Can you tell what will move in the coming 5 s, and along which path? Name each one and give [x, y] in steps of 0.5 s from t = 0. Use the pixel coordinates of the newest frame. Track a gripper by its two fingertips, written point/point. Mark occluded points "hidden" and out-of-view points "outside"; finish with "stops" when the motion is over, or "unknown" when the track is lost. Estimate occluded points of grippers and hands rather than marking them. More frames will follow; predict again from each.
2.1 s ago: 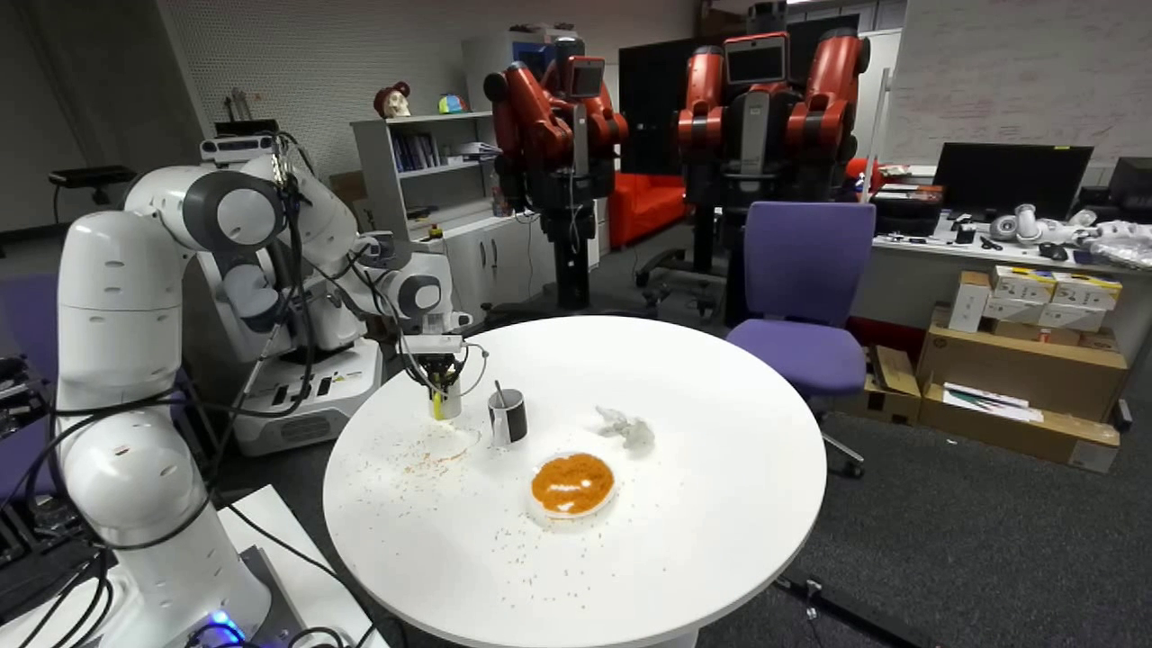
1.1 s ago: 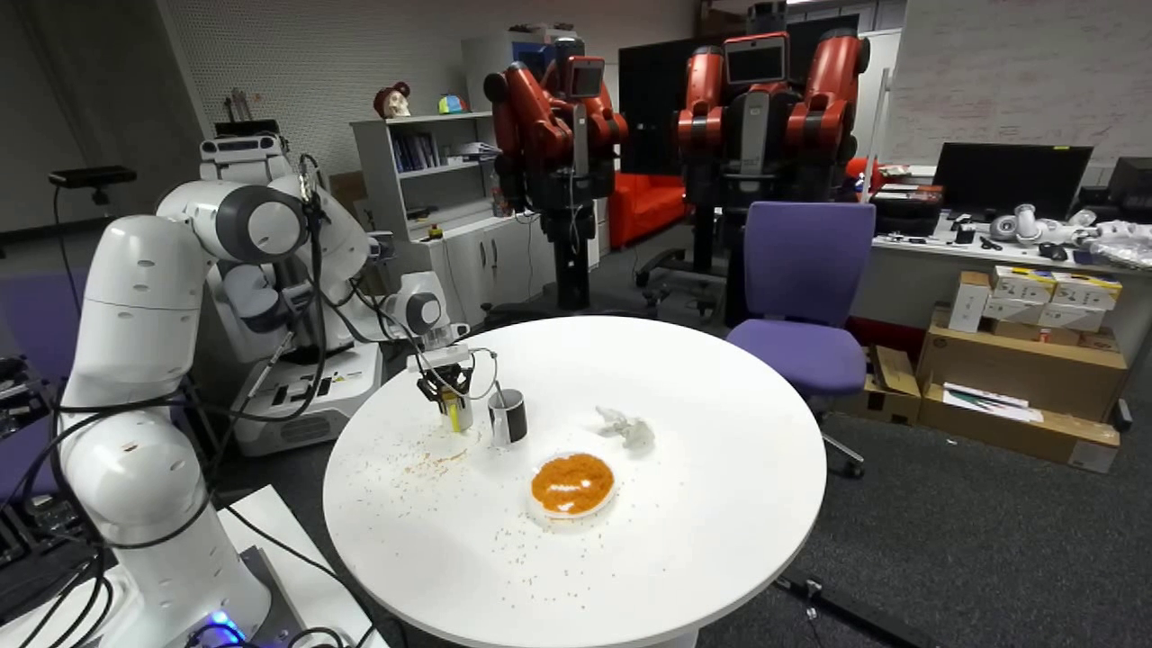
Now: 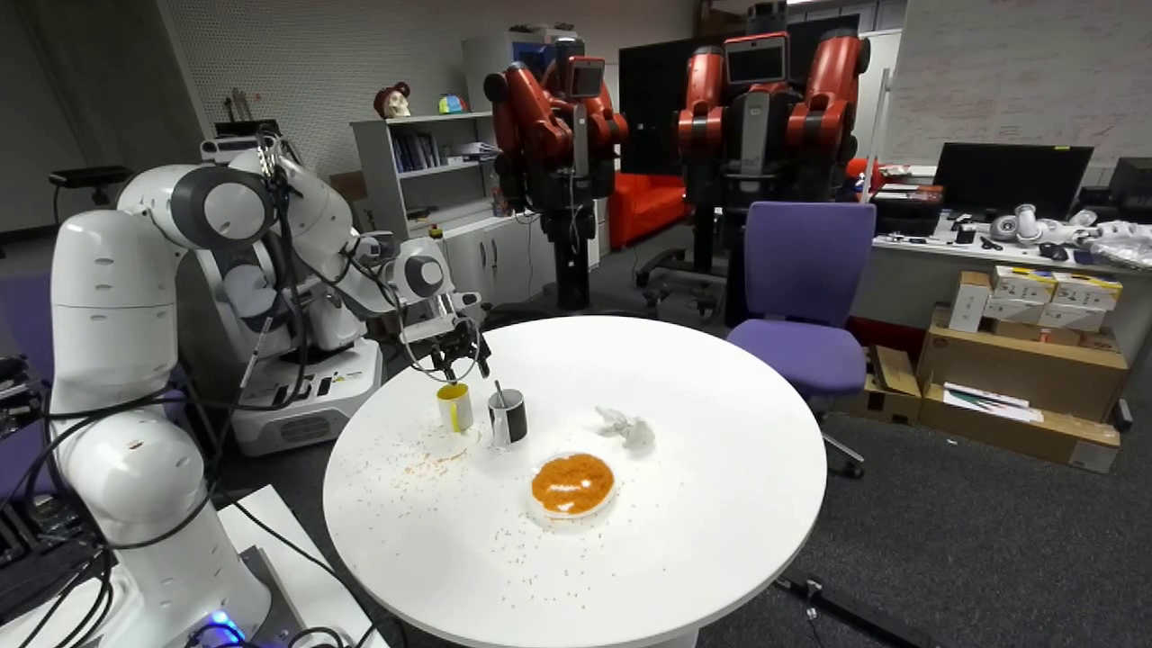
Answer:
metal spoon: [506, 407] [506, 407] [506, 407] [506, 407] [506, 407] [506, 407] [505, 407] [502, 406] [496, 387] [495, 366] [490, 377]
gripper: [486, 377]/[457, 384] [492, 385]/[471, 385] [495, 389]/[487, 382] [507, 390]/[505, 380] [497, 387]/[496, 376] [493, 391]/[497, 383] [495, 394]/[498, 389] [494, 393]/[494, 393] [487, 377]/[487, 376] [485, 346]/[485, 346] [480, 351]/[480, 351]

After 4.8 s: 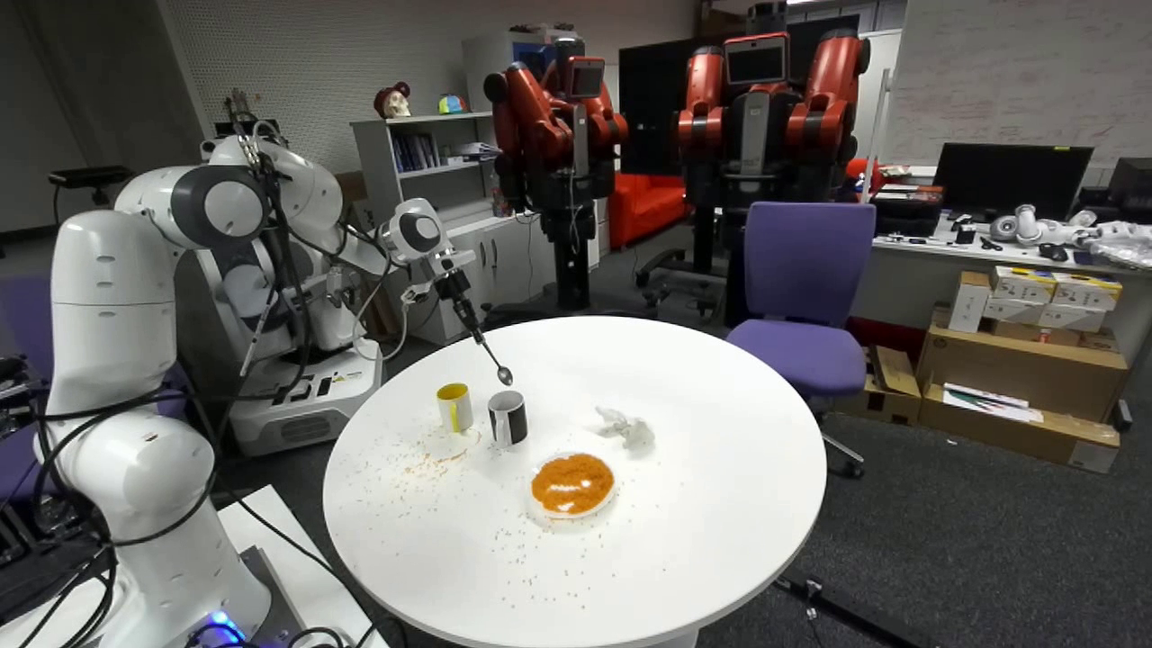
metal spoon: [495, 362] [483, 399] [505, 429] [523, 444] [536, 448] [536, 459] [540, 469] [547, 474] [551, 478] stops
gripper: [483, 343]/[483, 343] [473, 380]/[472, 380] [484, 418]/[484, 419] [511, 429]/[511, 430] [521, 439]/[521, 440] [514, 448]/[514, 449] [517, 458]/[517, 459] [525, 460]/[525, 461] [534, 460]/[531, 464] [537, 450]/[524, 468] [529, 449]/[510, 467]

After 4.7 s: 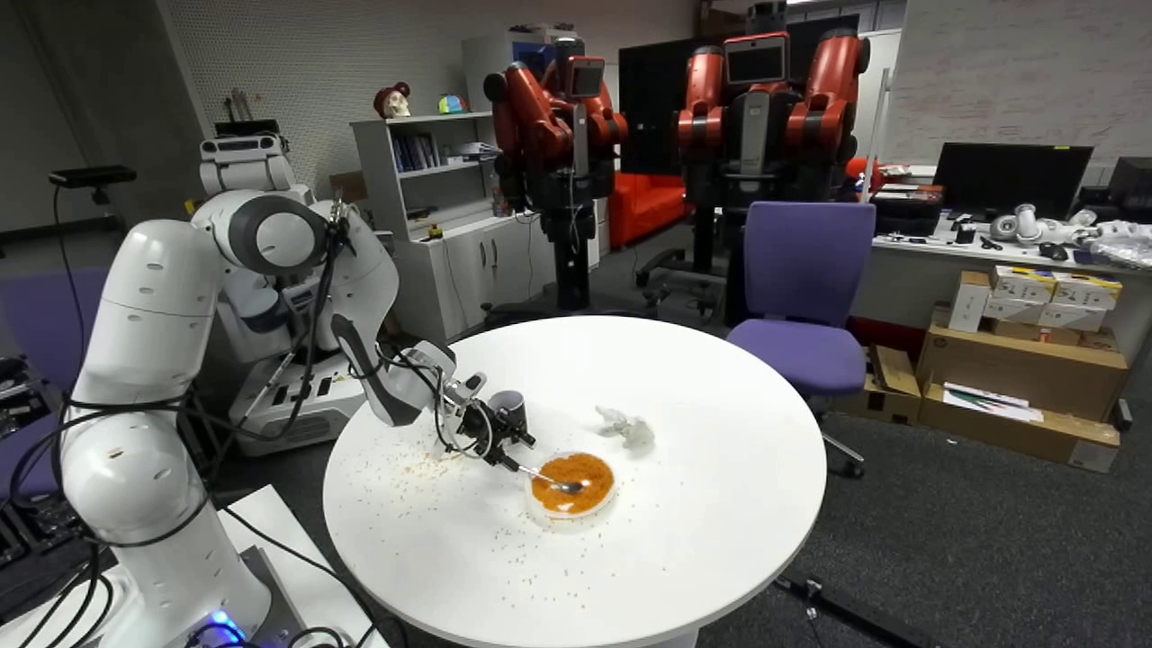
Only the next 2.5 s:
gripper: [534, 447]/[518, 467] [524, 449]/[503, 464] [487, 418]/[459, 423] [464, 386]/[436, 380] [457, 328]/[431, 316] [434, 320]/[405, 306]

